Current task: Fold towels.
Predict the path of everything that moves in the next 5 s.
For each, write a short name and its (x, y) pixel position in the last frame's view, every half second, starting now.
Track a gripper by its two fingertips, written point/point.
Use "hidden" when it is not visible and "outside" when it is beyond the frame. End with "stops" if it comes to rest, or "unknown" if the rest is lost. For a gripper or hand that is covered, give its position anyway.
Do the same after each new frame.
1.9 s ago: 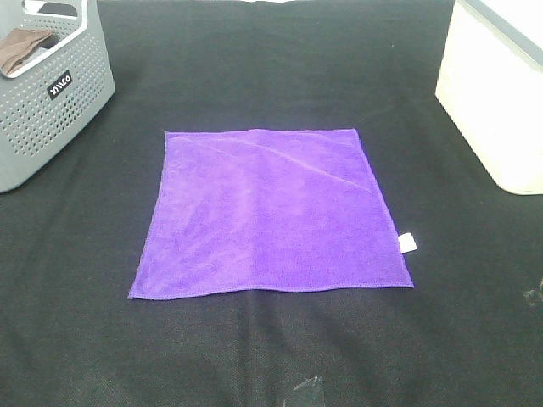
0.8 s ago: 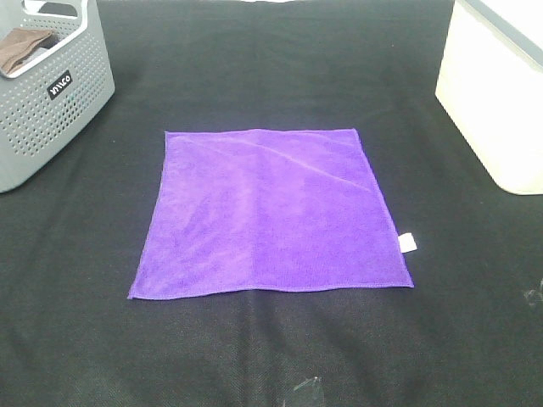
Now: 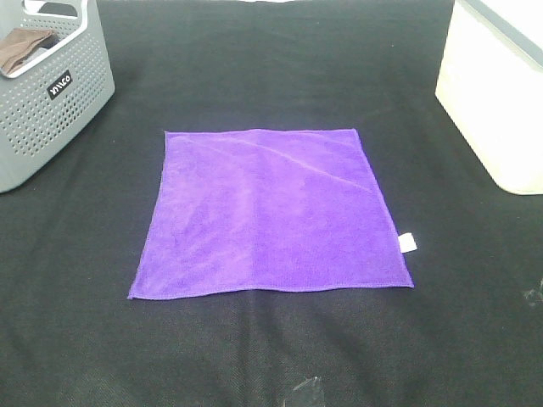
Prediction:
left gripper: outside outside outside outside outside outside (56, 214)/(11, 234) (100, 222)/(40, 245) (123, 222)/(71, 250) (138, 227)/(91, 252) (134, 232)/(87, 254)
right gripper: outside outside outside outside outside outside (475, 196)/(522, 223) (437, 201)/(484, 228) (423, 209)/(467, 239) (410, 228)/(450, 259) (410, 230)/(450, 259)

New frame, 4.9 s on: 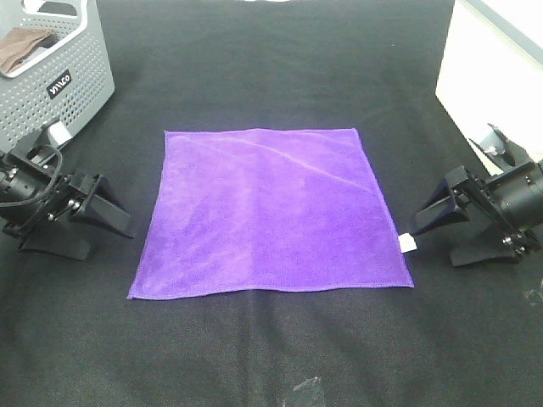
purple towel: (268, 215) (268, 215) (268, 215) (268, 215) (267, 213) (266, 215) (259, 220) (253, 211) (254, 190) (258, 184) (259, 184)
left gripper: (134, 232)/(87, 254) (136, 234)/(89, 257) (138, 235)/(92, 260) (175, 247)/(133, 271) (186, 269)/(159, 277) (182, 285)/(165, 284) (155, 292)/(139, 290) (147, 257)/(131, 253) (170, 181)/(157, 179) (185, 167)/(173, 167) (193, 170)/(179, 169)
right gripper: (411, 230)/(452, 259) (397, 229)/(437, 259) (382, 228)/(422, 258) (379, 229)/(418, 258) (363, 251)/(386, 263) (356, 268)/(370, 269) (358, 264)/(372, 265) (352, 222)/(365, 224) (342, 158)/(354, 159) (341, 156)/(352, 156) (342, 156)/(356, 158)

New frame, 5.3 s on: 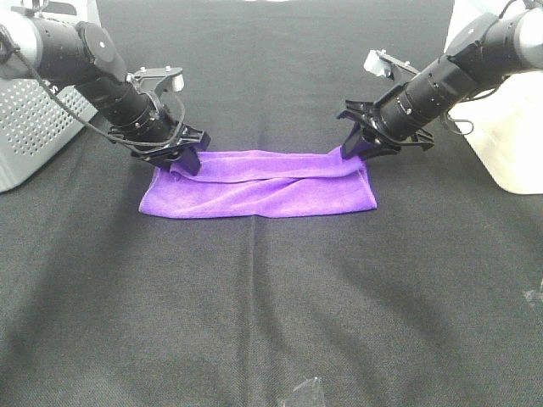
purple towel: (259, 185) (259, 185) (259, 185) (259, 185) (260, 185) (265, 185) (253, 183) (201, 168) (242, 174) (252, 179) (254, 178)
left gripper: (196, 171)/(179, 170) (191, 156)/(151, 152) (168, 159)/(121, 167) (170, 176)/(129, 188) (186, 172)/(147, 188) (204, 184)/(173, 188) (176, 183)/(161, 180) (140, 135)/(128, 132) (232, 150)/(220, 150) (298, 146)/(274, 155) (339, 129)/(301, 148)
right gripper: (344, 154)/(360, 158) (349, 151)/(382, 157) (359, 135)/(398, 141) (367, 131)/(407, 139) (368, 134)/(407, 143) (369, 137)/(409, 146) (370, 142)/(411, 151) (372, 146)/(413, 155) (372, 140)/(413, 149) (378, 112)/(418, 123) (385, 88)/(426, 99)

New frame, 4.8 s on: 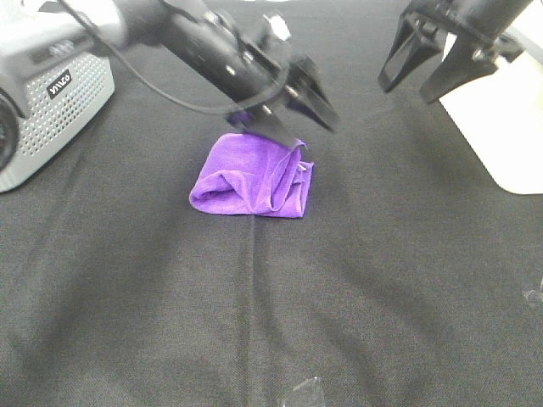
left gripper: (334, 126)/(295, 145) (345, 132)/(309, 153) (356, 137)/(322, 161) (366, 140)/(335, 167) (284, 90)/(240, 96) outside outside outside outside outside outside
right gripper: (384, 88)/(426, 99) (385, 88)/(426, 99) (385, 87)/(426, 99) (386, 86)/(427, 98) (401, 38)/(445, 50) (465, 22)/(505, 38) outside outside outside outside outside

